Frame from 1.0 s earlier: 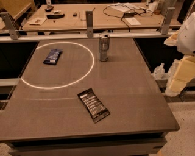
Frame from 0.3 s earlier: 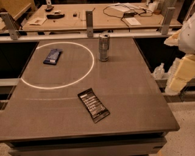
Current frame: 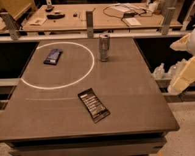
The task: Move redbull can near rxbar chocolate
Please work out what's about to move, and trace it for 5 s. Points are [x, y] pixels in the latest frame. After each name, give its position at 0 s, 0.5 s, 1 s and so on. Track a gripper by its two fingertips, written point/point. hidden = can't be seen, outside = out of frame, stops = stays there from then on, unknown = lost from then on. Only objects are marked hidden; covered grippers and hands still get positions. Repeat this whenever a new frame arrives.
robot gripper: [170, 91]/[171, 46] [170, 97]/[174, 59] [170, 101]/[176, 67] [170, 95]/[177, 62] [167, 92]/[176, 59] [159, 87]/[171, 59] [152, 79]/[165, 56] [146, 71]/[159, 51] [140, 63]/[151, 44] [135, 60]/[145, 42] [127, 58]/[137, 41]

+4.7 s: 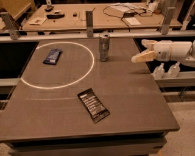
silver Red Bull can: [104, 48] [104, 48] [104, 48] [104, 48] [104, 48] [103, 46] [105, 47] [108, 47] [113, 47] [114, 49] [112, 53]
robot gripper: [132, 59]/[142, 42] [124, 58]/[134, 41] [115, 56]/[126, 40] [107, 54]/[117, 38] [100, 52]/[109, 37] [95, 49]/[100, 39] [95, 48]/[98, 41] [99, 48]/[101, 42] [104, 47]/[105, 42] [104, 50]/[105, 44] [101, 55]/[103, 48]

